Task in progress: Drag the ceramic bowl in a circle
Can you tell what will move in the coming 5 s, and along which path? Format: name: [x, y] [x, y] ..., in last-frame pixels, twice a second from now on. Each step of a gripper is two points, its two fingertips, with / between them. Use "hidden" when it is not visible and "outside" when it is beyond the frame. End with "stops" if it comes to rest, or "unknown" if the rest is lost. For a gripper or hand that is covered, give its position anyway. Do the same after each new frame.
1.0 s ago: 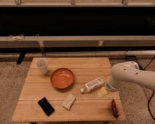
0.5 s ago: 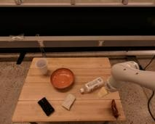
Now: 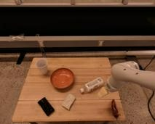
orange ceramic bowl: [62, 79] [62, 79] [62, 79] [62, 79] [62, 79] [62, 79] [62, 79] [62, 79] [62, 79] [62, 79] [68, 80]
robot's right gripper: [99, 96]/[112, 88] [99, 96]/[112, 88] [99, 96]/[112, 88] [99, 96]/[112, 88] [99, 96]/[112, 88] [93, 92]/[105, 83] [81, 85]/[92, 76] [70, 80]/[81, 71] [65, 80]/[76, 71] [68, 80]/[75, 74] [75, 77]/[76, 76]

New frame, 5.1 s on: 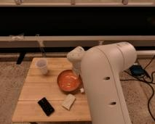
orange ceramic bowl: [69, 81] [75, 82] [70, 91] [64, 89] [63, 83] [65, 75] [75, 75] [85, 81] [82, 88] [72, 89] [64, 88]
plastic bottle with white label: [93, 85] [93, 86] [93, 86] [93, 86] [93, 86] [93, 86] [94, 86] [98, 89] [100, 91] stops
beige folded cloth: [69, 102] [69, 102] [65, 113] stops
robot's right gripper: [78, 76]/[78, 75] [84, 77]/[85, 77] [78, 82]/[79, 82] [70, 78]/[71, 78] [69, 75]/[70, 75] [71, 66]/[72, 66] [83, 68]/[84, 67] [94, 74]/[95, 73] [89, 79]/[91, 77] [68, 83]/[77, 74] [64, 83]/[74, 72]

